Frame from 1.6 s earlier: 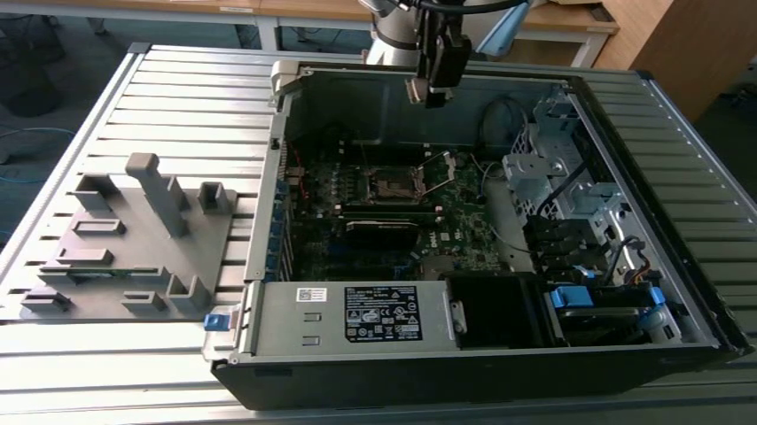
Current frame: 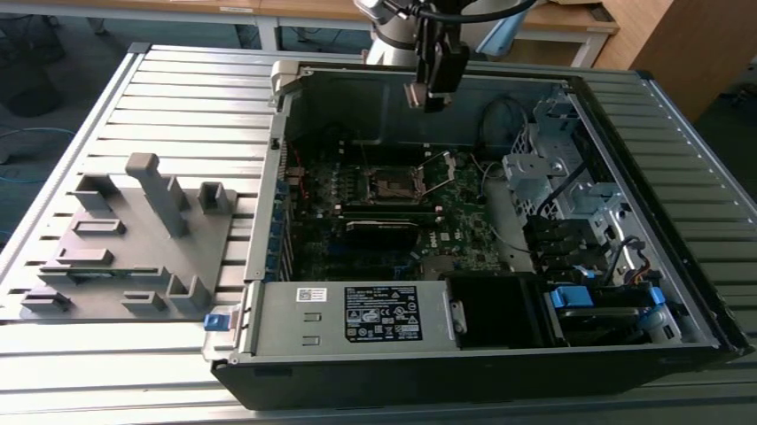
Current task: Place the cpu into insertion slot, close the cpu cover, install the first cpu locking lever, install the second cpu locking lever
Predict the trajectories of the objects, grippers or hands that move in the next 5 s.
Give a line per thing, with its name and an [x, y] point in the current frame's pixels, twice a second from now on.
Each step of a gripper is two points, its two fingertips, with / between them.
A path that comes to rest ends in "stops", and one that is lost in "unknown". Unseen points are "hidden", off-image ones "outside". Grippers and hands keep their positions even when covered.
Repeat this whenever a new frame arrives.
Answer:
silver CPU chip: [421, 96] [421, 98] [421, 101] [420, 104] [420, 106] [420, 107] [419, 108] [419, 108] [419, 111] stops
gripper: [431, 112]/[424, 89] [431, 116]/[424, 93] [430, 120]/[423, 96] [429, 122]/[422, 99] [429, 123]/[422, 100] [429, 123]/[422, 100] [429, 125]/[422, 101] [429, 125]/[422, 102] [428, 127]/[422, 104] stops

